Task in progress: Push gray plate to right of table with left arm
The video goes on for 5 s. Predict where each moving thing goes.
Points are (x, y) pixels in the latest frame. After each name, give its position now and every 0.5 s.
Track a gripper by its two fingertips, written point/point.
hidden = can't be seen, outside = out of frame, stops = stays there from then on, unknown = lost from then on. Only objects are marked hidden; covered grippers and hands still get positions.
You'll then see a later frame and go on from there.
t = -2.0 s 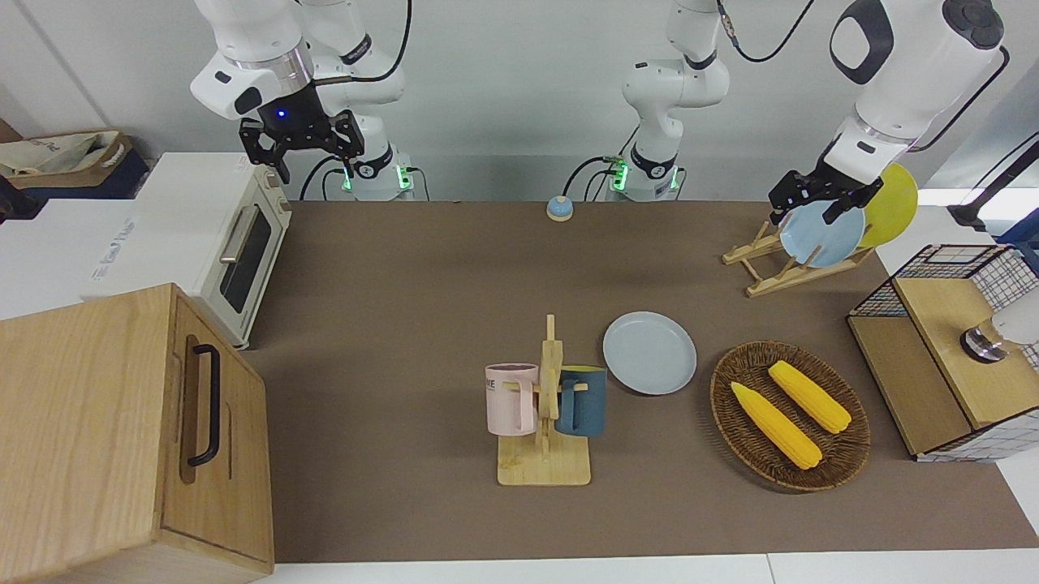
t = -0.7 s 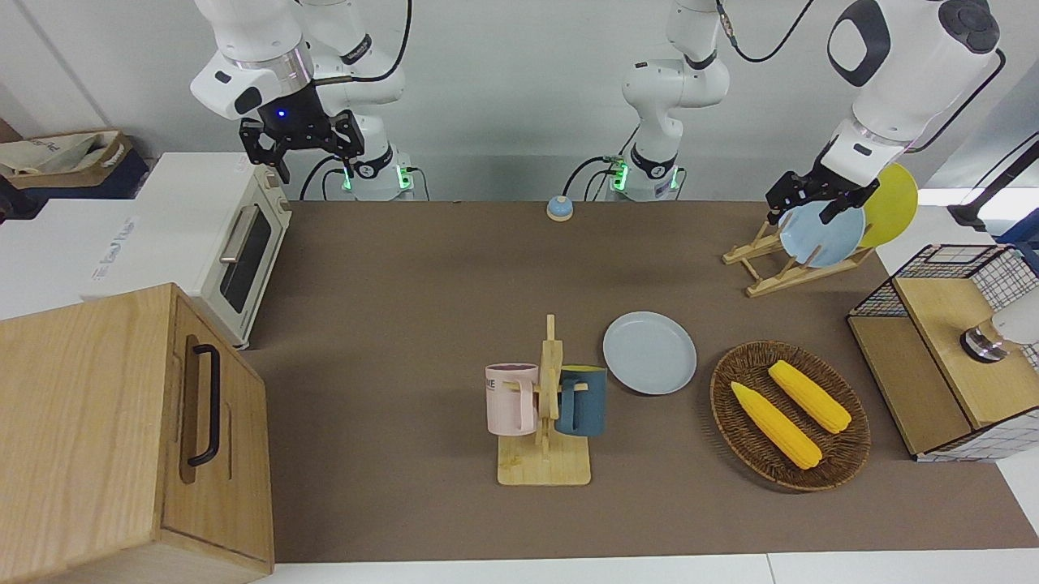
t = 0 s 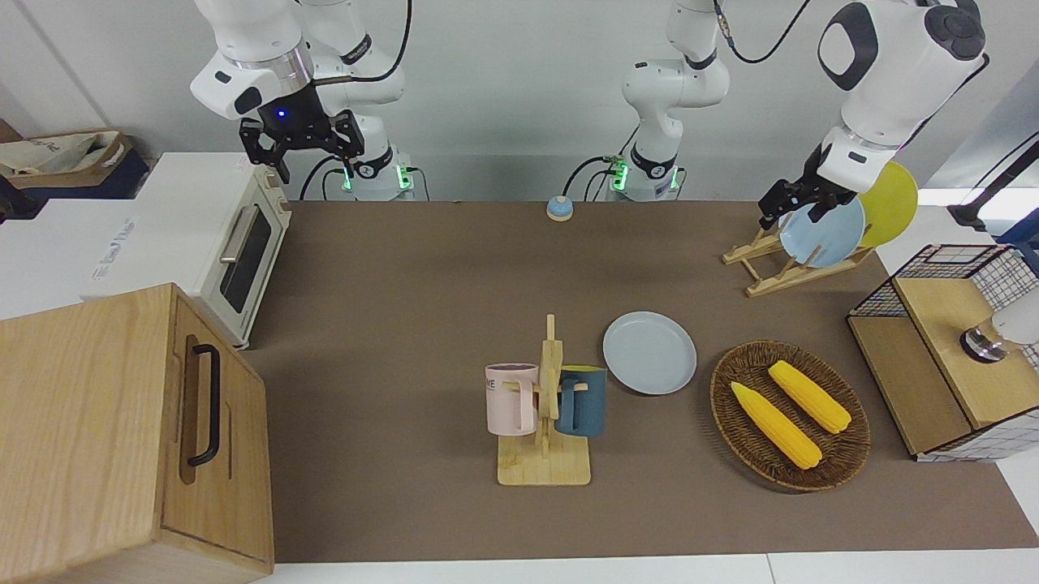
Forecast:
gray plate: (649, 352) (649, 352) (649, 352) (649, 352) (649, 352) (649, 352) (649, 352) (648, 349) (644, 342) (627, 340) (583, 331)
right gripper: (765, 227)/(812, 221) (723, 255)/(749, 240) (712, 265)/(731, 252) (692, 288)/(698, 279) (674, 309)/(671, 302) (670, 316)/(666, 309) (665, 323)/(661, 316) (665, 326)/(660, 320) (670, 323)/(665, 318) (653, 320)/(648, 315) (606, 309)/(602, 304)

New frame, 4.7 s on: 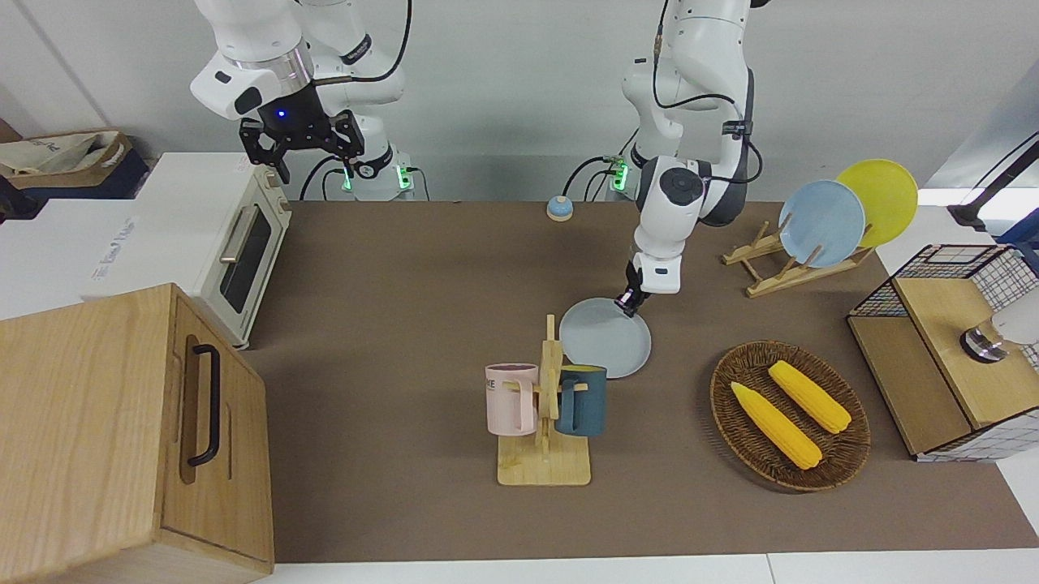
gray plate: (606, 337) (563, 325) (515, 317) (469, 309) (440, 300) (417, 296) (404, 297) stops
right gripper: (630, 316)/(625, 311) (586, 303)/(581, 298) (537, 294)/(535, 289) (488, 285)/(490, 280) (461, 277)/(464, 273) (439, 272)/(444, 269) (428, 276)/(438, 269) (426, 281)/(450, 263) (422, 281)/(453, 258) (428, 269)/(463, 246) (436, 261)/(472, 238)

